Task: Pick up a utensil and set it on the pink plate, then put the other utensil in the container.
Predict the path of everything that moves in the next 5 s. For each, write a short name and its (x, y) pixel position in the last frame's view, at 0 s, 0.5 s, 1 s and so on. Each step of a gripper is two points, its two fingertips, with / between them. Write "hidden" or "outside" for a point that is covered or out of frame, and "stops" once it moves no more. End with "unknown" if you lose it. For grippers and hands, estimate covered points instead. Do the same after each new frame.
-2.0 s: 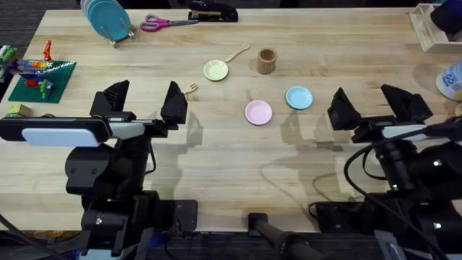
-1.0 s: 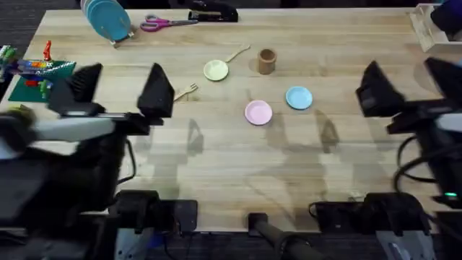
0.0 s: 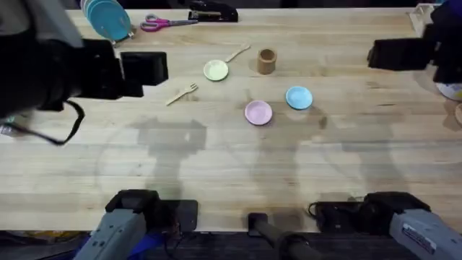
wooden fork: (182, 95) (182, 95) (182, 95) (182, 95) (182, 95) (182, 95) (182, 95) (183, 95) (183, 95) (180, 89) (182, 78)
robot's left gripper: (100, 60)/(153, 62) (127, 71)/(170, 78) (129, 47)/(171, 68) (157, 52)/(184, 76) (170, 71)/(191, 90) (176, 83)/(194, 99) (177, 85)/(194, 100) (180, 90)/(186, 95) (183, 92)/(183, 93) (182, 92)/(182, 92) (180, 72)/(180, 72)
robot's right gripper: (375, 53)/(426, 52) (345, 59)/(389, 55) (346, 40)/(391, 36) stops

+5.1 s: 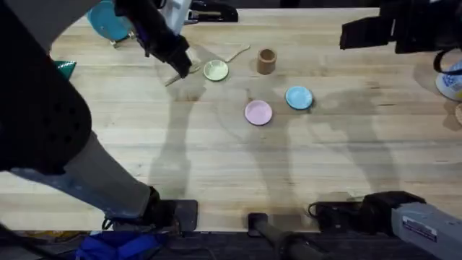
wooden fork: (183, 75) (215, 82) (257, 103) (259, 110) (257, 110) (256, 111) (256, 112) (251, 112) (243, 110) stops
pink plate: (258, 113) (258, 113) (258, 113) (258, 113) (258, 113) (258, 113) (258, 113) (253, 112) (245, 111) stops
robot's left gripper: (184, 72)/(184, 72) (219, 78)/(219, 78) (259, 97)/(259, 97) (260, 107)/(260, 107) (256, 110)/(256, 110) (257, 110)/(257, 111) (253, 109)/(261, 111) (245, 109)/(267, 114) (238, 85)/(273, 94) (186, 57)/(225, 72) (178, 56)/(206, 79)

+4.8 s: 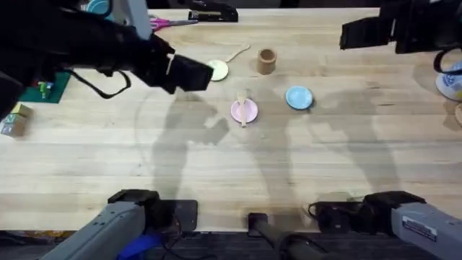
robot's left gripper: (176, 51)/(208, 71) (193, 49)/(215, 74) (197, 50)/(218, 74) stops
robot's right gripper: (346, 39)/(391, 36) (339, 37)/(383, 34) (321, 32)/(362, 23) outside outside (219, 9)/(252, 19) (218, 19)/(247, 34) (218, 31)/(244, 47) (219, 39)/(243, 53) (219, 38)/(240, 51) (228, 45)/(237, 51)

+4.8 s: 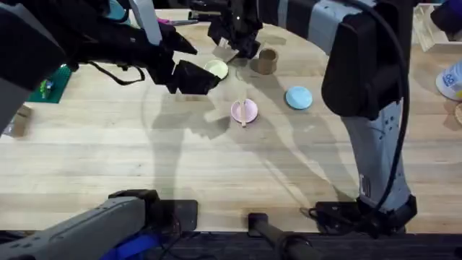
robot's right gripper: (221, 42)/(239, 53) (232, 48)/(233, 49) (232, 48)/(233, 48) (208, 9)/(238, 6) (211, 15)/outside (225, 41)/(241, 15) (230, 47)/(241, 22) (221, 46)/(229, 20) (225, 54)/(230, 29) (229, 60)/(234, 37) (231, 59)/(234, 44)

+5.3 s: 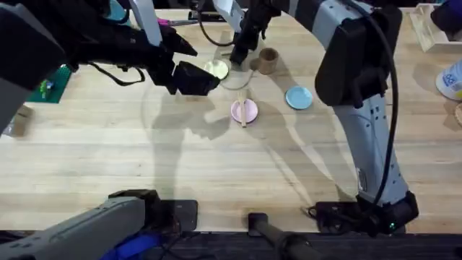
wooden spoon: (238, 53) (240, 55) (240, 55) (240, 53) (241, 45) (241, 38) hidden hidden hidden hidden hidden
robot's right gripper: (233, 59)/(235, 49) (236, 57)/(237, 52) (237, 55)/(238, 53) (237, 53)/(237, 53) (235, 49)/(235, 49) (237, 43)/(237, 43) outside outside outside outside outside

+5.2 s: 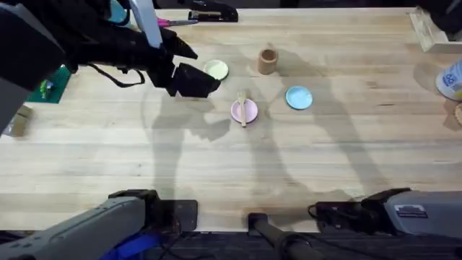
wooden spoon: hidden hidden (290, 1) (283, 8) (273, 20) (267, 32) (264, 41) (262, 46) (263, 50) (263, 54) (263, 57)
robot's right gripper: outside outside outside outside (275, 16)/(275, 16) (268, 29)/(268, 29) (265, 36)/(265, 35) (262, 42)/(262, 41) (264, 49)/(264, 49) (263, 51)/(264, 48) (260, 62)/(268, 37)

